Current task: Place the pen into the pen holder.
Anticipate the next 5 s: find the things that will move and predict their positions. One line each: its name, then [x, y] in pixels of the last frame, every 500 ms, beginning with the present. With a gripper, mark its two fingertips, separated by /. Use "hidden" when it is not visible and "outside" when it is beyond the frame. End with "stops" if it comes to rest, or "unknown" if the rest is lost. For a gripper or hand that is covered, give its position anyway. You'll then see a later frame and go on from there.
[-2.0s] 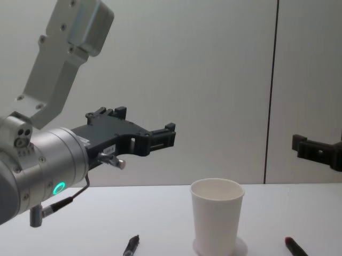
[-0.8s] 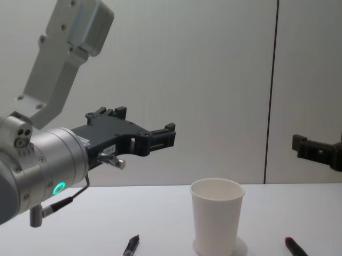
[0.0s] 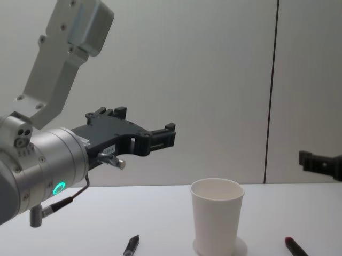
black marker with red ends: [297, 249] [297, 249] [297, 249] [297, 249] [297, 249] [296, 249] [292, 250] [292, 245] [291, 224] [282, 190] [267, 150]
right gripper: [303, 157]/[341, 154] [303, 191]/[341, 187] [290, 213]/[333, 209] [276, 230]/[319, 227] [269, 242]/[311, 237] [274, 249]/[302, 245] [282, 249]/[292, 247] [279, 239]/[290, 237] [274, 208]/[285, 206] [266, 170]/[278, 167] [252, 128]/[263, 124]

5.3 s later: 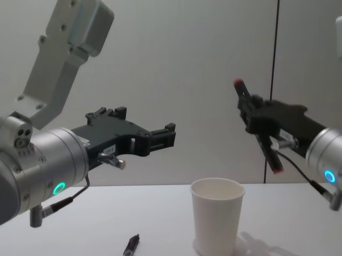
black marker with red ends: [258, 126] [237, 111] [224, 126] [224, 181] [226, 210] [227, 206] stops
white paper cup: [217, 217] [217, 217] [217, 217] [222, 215] [229, 215] [236, 216] stops
left gripper: [122, 111]/[171, 127] [122, 111]/[171, 127] [122, 111]/[171, 127] [122, 111]/[171, 127] [122, 111]/[171, 127] [122, 111]/[171, 127] [122, 111]/[171, 127] [122, 111]/[171, 127] [122, 111]/[171, 127] [122, 112]/[171, 129] [117, 138]/[166, 152]
right gripper: [244, 102]/[255, 99] [223, 87]/[236, 83] [210, 104]/[222, 100] [199, 117]/[218, 112] [191, 125]/[219, 118] [192, 117]/[230, 110] [212, 101]/[253, 97] [248, 98]/[292, 98] [286, 110]/[329, 111] [310, 121]/[341, 123] [316, 124]/[341, 126]

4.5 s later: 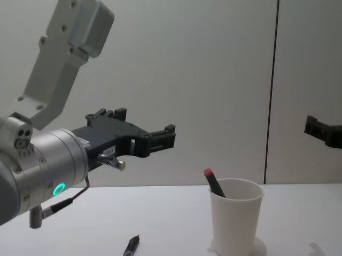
left gripper: [122, 112]/[171, 129] [117, 138]/[166, 152] [107, 180]/[156, 189] [99, 218]/[146, 223] [90, 255]/[137, 255] [91, 255]/[138, 255] [90, 252]/[136, 255] [92, 240]/[137, 249] [93, 229]/[139, 242] [95, 231]/[141, 246] [97, 240]/[143, 254]
right gripper: [310, 121]/[341, 123] [316, 124]/[341, 126] stops

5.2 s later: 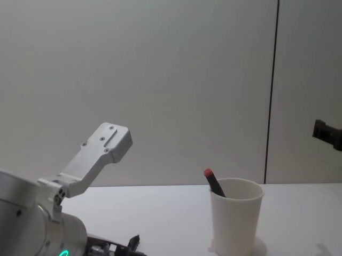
black and clear ballpoint pen: [130, 249] [130, 249] [130, 249] [139, 252] [134, 251] [119, 242] [112, 204] [118, 160] [140, 118] [179, 85] [215, 67]
left gripper: [98, 243]/[143, 255] [100, 249]/[144, 255] [100, 253]/[144, 255] [111, 255]/[127, 255] [113, 255]/[121, 255] [110, 247]/[118, 250] [102, 208]/[112, 212] [105, 165]/[115, 168] [126, 125]/[136, 129] [162, 94]/[172, 99] [194, 81]/[204, 86]

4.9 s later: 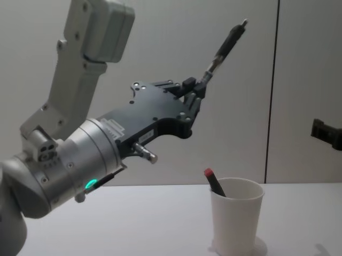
black and clear ballpoint pen: [212, 68] [227, 62] [232, 60] [233, 60] [233, 60] [233, 60] [233, 60] [233, 60] [233, 60] [237, 57] [241, 52]
left gripper: [191, 82]/[201, 87] [205, 77]/[215, 82] [209, 75]/[219, 81] [210, 75]/[220, 81] [210, 75]/[220, 81] [210, 75]/[220, 81] [210, 75]/[220, 81] [210, 75]/[220, 81] [210, 75]/[220, 81] [210, 74]/[221, 81] [206, 72]/[226, 84]
right gripper: [316, 125]/[341, 127] [303, 110]/[341, 114] [291, 90]/[335, 94] [285, 59]/[323, 76] [278, 34]/[309, 59] [268, 27]/[298, 56] [257, 30]/[288, 58] [251, 25]/[278, 52] [254, 23]/[268, 36] [258, 19]/[267, 27] [262, 13]/[270, 20]

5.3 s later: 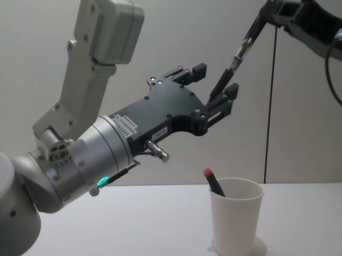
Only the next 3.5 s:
black and clear ballpoint pen: [243, 50] [256, 49] [281, 64] [290, 92] [274, 121] [257, 152] [243, 185] [231, 211]
left gripper: [202, 68]/[234, 88] [195, 65]/[240, 93] stops
right gripper: [265, 9]/[272, 16] [278, 7]/[285, 14] [302, 25]/[309, 30] [306, 55]/[316, 57] [286, 88]/[297, 86] [264, 109]/[281, 106] [243, 124]/[273, 121] [227, 137]/[267, 132]

